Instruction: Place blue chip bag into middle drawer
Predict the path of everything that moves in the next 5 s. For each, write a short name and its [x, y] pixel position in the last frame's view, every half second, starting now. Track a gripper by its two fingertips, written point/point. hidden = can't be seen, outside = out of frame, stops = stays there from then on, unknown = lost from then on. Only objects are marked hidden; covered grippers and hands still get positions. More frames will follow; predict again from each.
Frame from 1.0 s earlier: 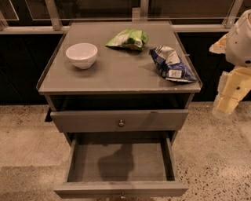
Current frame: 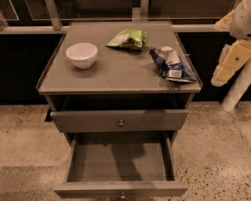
blue chip bag: [172, 65] [172, 65] [172, 65] [172, 65] [171, 64] [171, 64] [171, 65] [173, 70] [178, 82] [176, 92] [174, 97]
robot gripper with yellow fingers: [216, 83]/[215, 26] [201, 80]/[202, 30] [186, 76]/[190, 34] [174, 74]/[179, 39] [170, 74]/[173, 48] [166, 72]/[169, 55] [167, 69]/[169, 58] [171, 71]/[173, 62] [177, 81]/[178, 72] [175, 91]/[177, 82] [174, 96]/[175, 88]

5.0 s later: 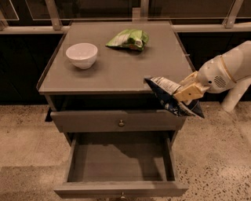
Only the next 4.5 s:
blue chip bag: [174, 97] [163, 123] [155, 139] [149, 150] [146, 156] [147, 157] [147, 164] [147, 168] [147, 168] [145, 169]
robot gripper with yellow fingers: [174, 96]/[175, 88] [164, 122]/[166, 115] [157, 138]/[158, 132] [150, 149]/[152, 143] [146, 155]/[148, 149] [147, 156]/[149, 150] [147, 162]/[148, 156] [146, 165]/[147, 160] [146, 165]/[147, 160] [143, 169]/[147, 160]

